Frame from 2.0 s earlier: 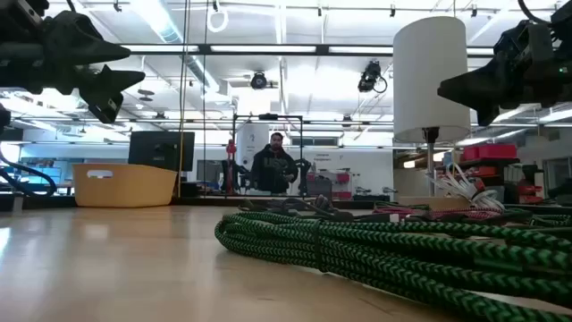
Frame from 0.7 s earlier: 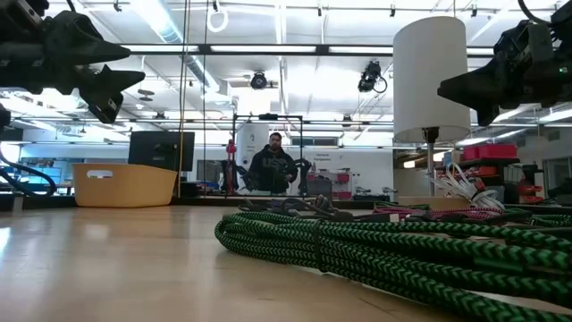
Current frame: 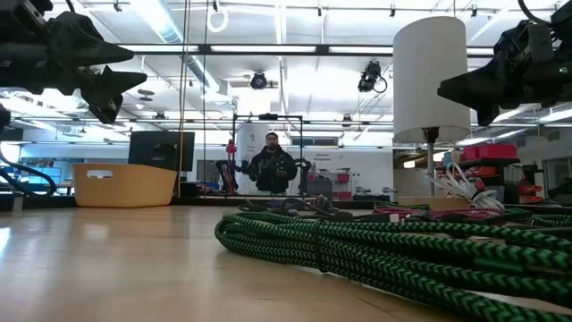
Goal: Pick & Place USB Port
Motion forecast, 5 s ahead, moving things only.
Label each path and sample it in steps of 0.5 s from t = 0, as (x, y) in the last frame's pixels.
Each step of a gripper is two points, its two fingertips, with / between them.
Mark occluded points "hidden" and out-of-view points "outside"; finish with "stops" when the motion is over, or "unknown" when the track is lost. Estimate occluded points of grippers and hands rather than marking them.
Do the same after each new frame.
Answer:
black USB cable: (306, 206) (306, 206) (306, 206) (306, 206) (306, 206) (306, 206) (306, 206) (306, 206) (306, 206) (300, 176) (285, 100)
robot's left gripper: (146, 80)/(133, 60) (149, 82)/(138, 63) (155, 85)/(149, 69) (156, 83)/(149, 67) (155, 83)/(149, 66) (156, 80)/(149, 63) (156, 80)/(150, 63) (156, 80)/(150, 63) (156, 80)/(150, 63) (156, 80)/(150, 63) (156, 75)/(150, 57)
robot's right gripper: (438, 89)/(436, 95) (437, 72)/(435, 78) (435, 43)/(435, 48) (355, 70)/(358, 72) (308, 138)/(311, 139) (298, 164)/(303, 165) (297, 181)/(309, 181) (299, 202)/(312, 198) (308, 207)/(317, 203) (317, 203)/(317, 203) (304, 109)/(304, 109)

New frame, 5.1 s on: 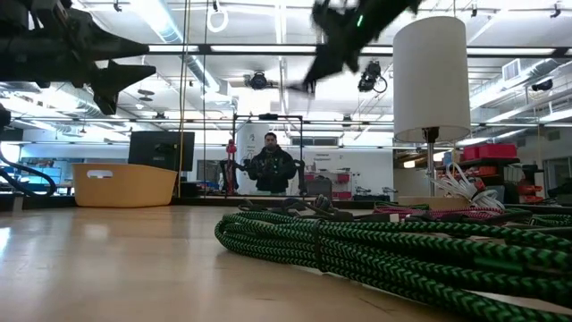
black USB cable: (282, 85) hidden hidden hidden hidden (196, 77) (139, 132) (131, 165) hidden hidden hidden
robot's left gripper: (156, 72)/(150, 53) (158, 35)/(149, 15) outside outside outside (179, 73)/(181, 73) (144, 123)/(146, 122) (142, 140)/(144, 140) (139, 151)/(141, 152) (131, 164)/(133, 165) (124, 163)/(136, 167)
robot's right gripper: (302, 77)/(302, 77) outside outside outside outside outside outside outside stops

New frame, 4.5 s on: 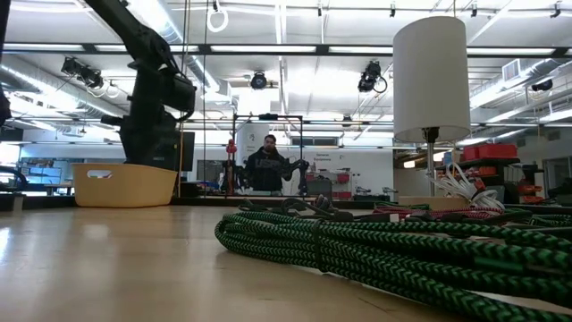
robot's left gripper: (131, 164)/(133, 165) (124, 163)/(136, 167) (140, 157)/(150, 160) (192, 80)/(198, 71) outside outside outside stops
robot's right gripper: outside outside outside outside outside outside outside (305, 2)/(305, 7) (371, 137)/(376, 136) (399, 194)/(415, 192) (393, 199)/(411, 201)

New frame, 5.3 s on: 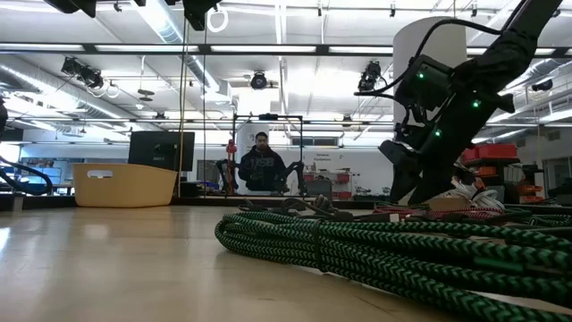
green braided cable: (401, 208) (399, 205) (380, 164) (341, 50) hidden hidden hidden (289, 2) (291, 2) (292, 3) (251, 41)
robot's right gripper: (391, 204)/(409, 207) (397, 219)/(408, 220) (364, 166)/(365, 166) (332, 23)/(332, 25) outside outside outside outside outside outside outside

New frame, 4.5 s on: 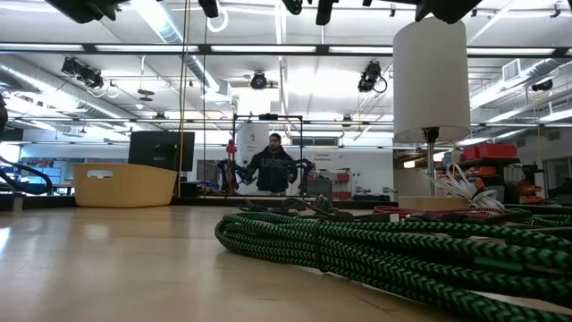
green braided cable: (292, 3) (251, 41) (209, 80) (167, 118) (150, 132) (133, 146) (123, 155) hidden hidden hidden hidden
robot's left gripper: outside outside (227, 26)/(227, 25) (170, 105)/(170, 105) (156, 104)/(157, 104) (142, 126)/(143, 126) (133, 145)/(134, 145) (135, 152)/(140, 154) (177, 151)/(181, 150) (210, 54)/(210, 47) outside

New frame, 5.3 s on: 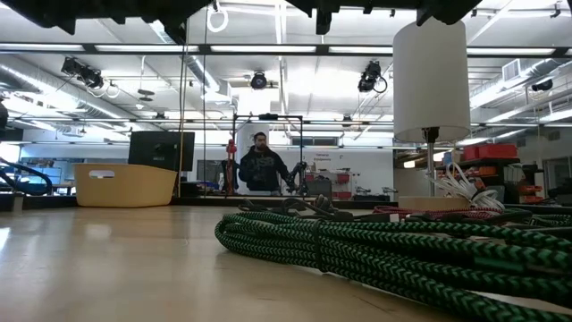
pink braided cable: (438, 215) (438, 215) (438, 215) (438, 215) (438, 215) (439, 214) (397, 152) (333, 63) hidden (241, 5) (230, 11)
robot's right gripper: outside (279, 75)/(281, 79) (389, 160)/(390, 163) (422, 175)/(426, 179) (430, 212)/(437, 215) (440, 227)/(444, 228) (400, 162)/(401, 163) (294, 2)/(294, 3) outside outside outside

